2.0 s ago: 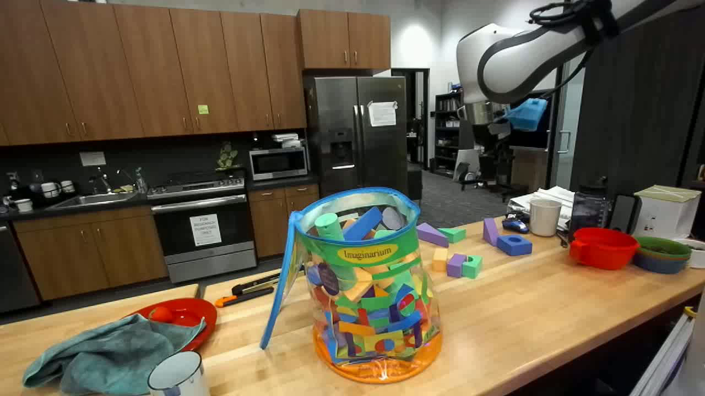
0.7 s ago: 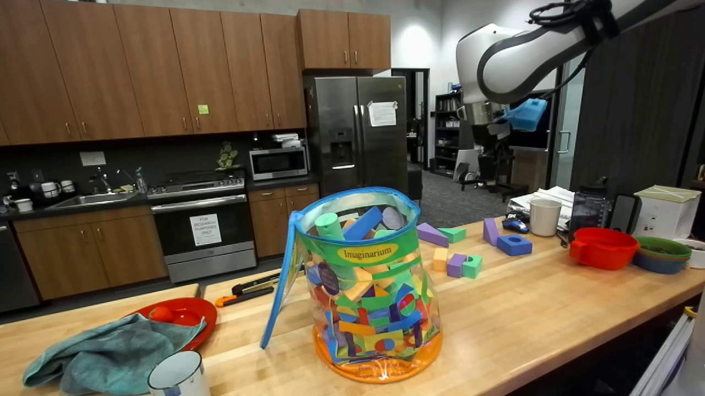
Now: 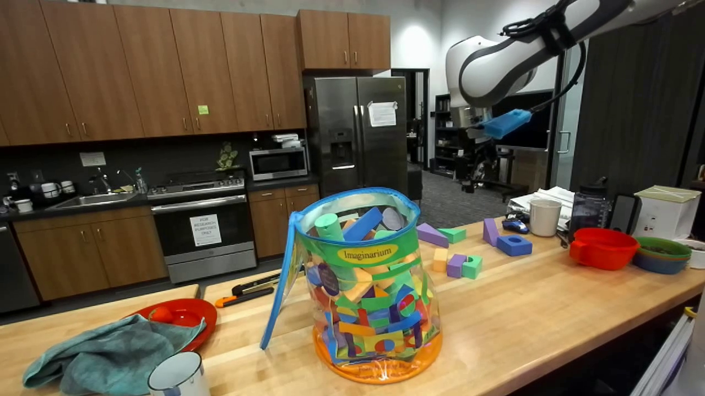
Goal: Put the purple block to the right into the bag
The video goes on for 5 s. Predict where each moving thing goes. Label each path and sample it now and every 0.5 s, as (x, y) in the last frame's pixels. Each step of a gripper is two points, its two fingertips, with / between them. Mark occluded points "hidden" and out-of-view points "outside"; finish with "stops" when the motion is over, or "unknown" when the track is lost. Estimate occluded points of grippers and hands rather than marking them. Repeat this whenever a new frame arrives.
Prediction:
gripper: (488, 179)/(471, 192) (479, 185)/(458, 195) (474, 195)/(451, 204) (466, 220)/(442, 229) (460, 246)/(433, 251) (453, 226)/(426, 231) (469, 205)/(441, 207) (489, 184)/(460, 183) (488, 184)/(461, 183) (485, 187)/(457, 187) (496, 194)/(468, 194)

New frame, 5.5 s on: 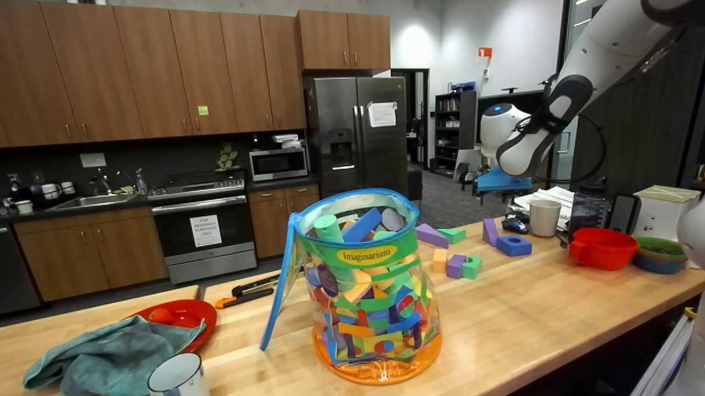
purple triangular block: (490, 232) (490, 232) (490, 232) (490, 232) (490, 232) (490, 232) (489, 232) (486, 232) (484, 232) (475, 220) (456, 194)
gripper: (511, 201)/(483, 202) (513, 210)/(486, 212) (500, 213)/(474, 213) (502, 210)/(476, 210) (498, 217)/(473, 217) (496, 220)/(472, 219) (495, 224)/(470, 224) (492, 228)/(474, 227) (486, 227)/(480, 227) (478, 218)/(473, 218) (455, 187)/(450, 185)

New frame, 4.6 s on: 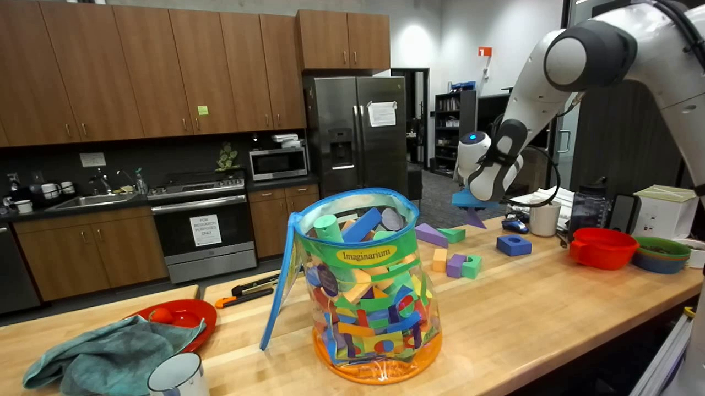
purple triangular block: (474, 218) (452, 191) (433, 177) (414, 169) (402, 157) (405, 160) (406, 173) (400, 173) (391, 190) (384, 277) (384, 286)
gripper: (475, 213)/(469, 212) (451, 182)/(446, 181) (431, 170)/(426, 168) (408, 165)/(403, 162) (391, 149)/(386, 144) (392, 151)/(388, 145) (390, 168)/(386, 162) (383, 166)/(379, 160) (368, 155)/(364, 148) (363, 153)/(350, 134) (381, 135)/(360, 106)

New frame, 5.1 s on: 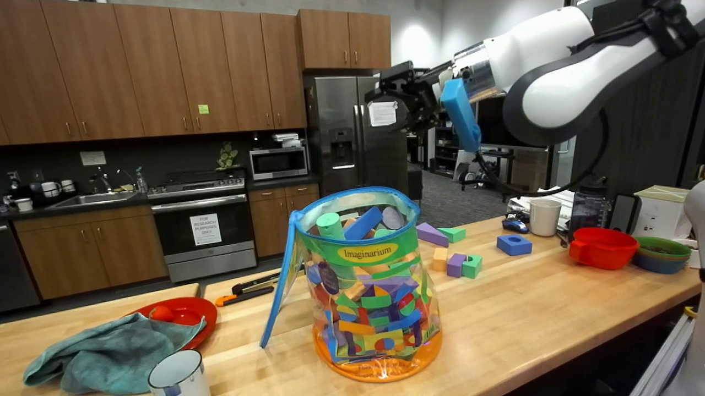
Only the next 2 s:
gripper: (386, 130)/(365, 102) (431, 116)/(410, 96) (476, 138)/(451, 129) (490, 158)/(464, 152) (489, 158)/(464, 152)

